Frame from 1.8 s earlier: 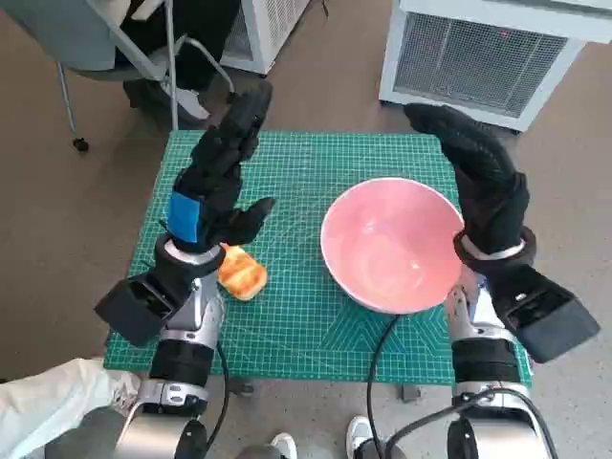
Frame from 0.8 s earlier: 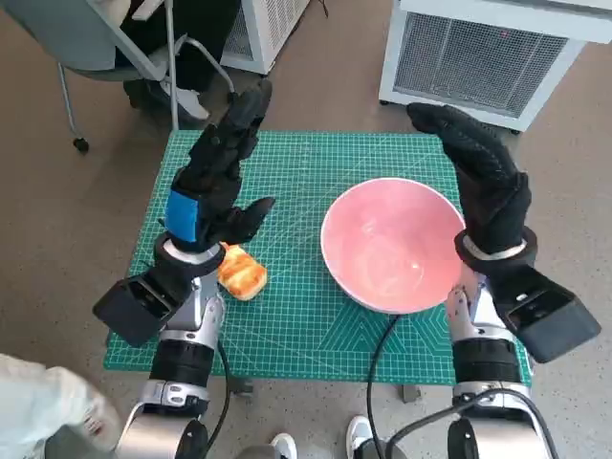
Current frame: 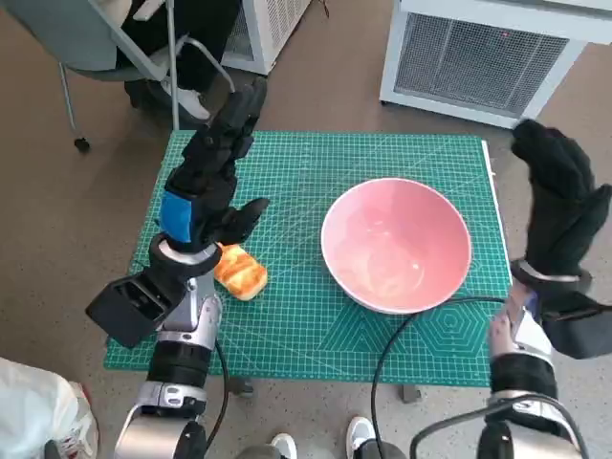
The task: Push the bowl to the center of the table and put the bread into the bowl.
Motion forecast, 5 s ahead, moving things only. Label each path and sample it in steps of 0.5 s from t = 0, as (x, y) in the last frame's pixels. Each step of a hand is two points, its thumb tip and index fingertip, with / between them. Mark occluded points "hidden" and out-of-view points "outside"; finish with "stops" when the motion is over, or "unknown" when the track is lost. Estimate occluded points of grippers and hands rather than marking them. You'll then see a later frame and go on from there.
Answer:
pink bowl: (395, 246) (395, 246) (395, 246) (388, 241) (371, 229) stops
left robot hand: (265, 202)/(261, 82) (260, 199)/(254, 81) (256, 198)/(247, 82) (250, 202)/(238, 86) (240, 208)/(222, 94) (231, 220)/(209, 108) (218, 237)/(210, 139) (203, 260)/(232, 188) (209, 271)/(251, 215) (208, 275)/(260, 229) (215, 276)/(263, 240)
right robot hand: (607, 188)/(526, 125) (575, 200)/(517, 162) (546, 201)/(502, 180) (524, 182)/(481, 166) (507, 156)/(463, 142) (490, 140)/(448, 127) (494, 116)/(444, 98) (528, 93)/(450, 56) (551, 118)/(427, 54) (549, 148)/(420, 71) (556, 152)/(424, 73)

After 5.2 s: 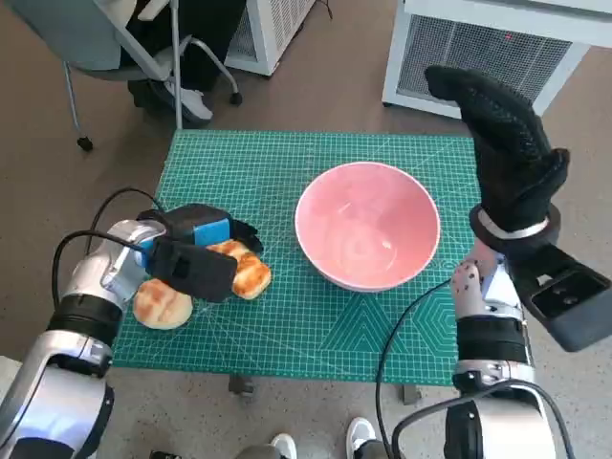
long striped bread: (234, 267) (233, 268) (238, 235) (248, 210) (312, 182) (350, 198) (365, 218) (374, 227) (358, 234) (361, 237) (356, 239)
left robot hand: (216, 276)/(260, 249) (220, 277)/(254, 253) (227, 250)/(259, 219) (236, 227)/(272, 192) (296, 197)/(336, 163) (333, 212)/(373, 181) (332, 221)/(384, 181) (302, 210)/(366, 150) (219, 232)/(279, 157) (146, 276)/(195, 201) (137, 310)/(182, 235)
right robot hand: (563, 153)/(429, 73) (559, 159)/(429, 78) (560, 162)/(431, 81) (562, 169)/(431, 90) (562, 171)/(427, 93) (569, 176)/(432, 97) (573, 179)/(436, 97) (578, 181)/(442, 97) (573, 182)/(436, 97) (563, 182)/(425, 100) (552, 174)/(415, 100)

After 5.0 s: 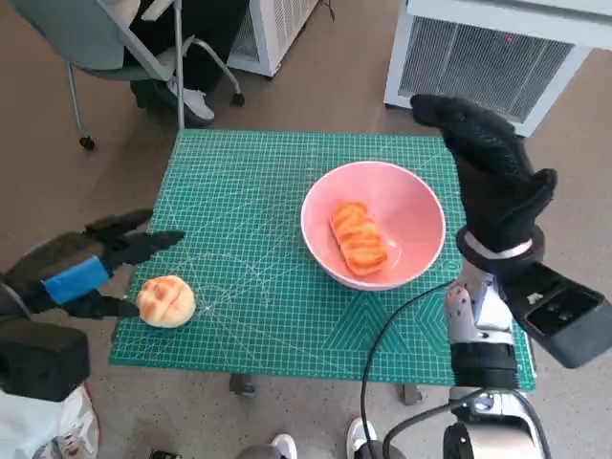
round bread bun: (162, 304) (162, 304) (163, 298) (164, 285) (188, 230) (274, 175) (343, 174) (366, 199) (385, 226) (392, 239) (392, 240)
left robot hand: (137, 310)/(182, 235) (154, 323)/(197, 261) (166, 321)/(203, 277) (169, 308)/(198, 277) (192, 254)/(221, 226) (272, 202)/(306, 176) (339, 199)/(376, 176) (355, 219)/(397, 184) (372, 215)/(410, 147) (345, 174)/(356, 66) (299, 159)/(294, 33)
right robot hand: (552, 174)/(415, 100) (549, 173)/(412, 100) (552, 174)/(412, 99) (560, 175)/(419, 97) (563, 172)/(422, 94) (562, 169)/(422, 93) (563, 169)/(424, 91) (568, 171)/(428, 93) (578, 170)/(435, 91) (587, 162)/(445, 77) (581, 144)/(439, 58)

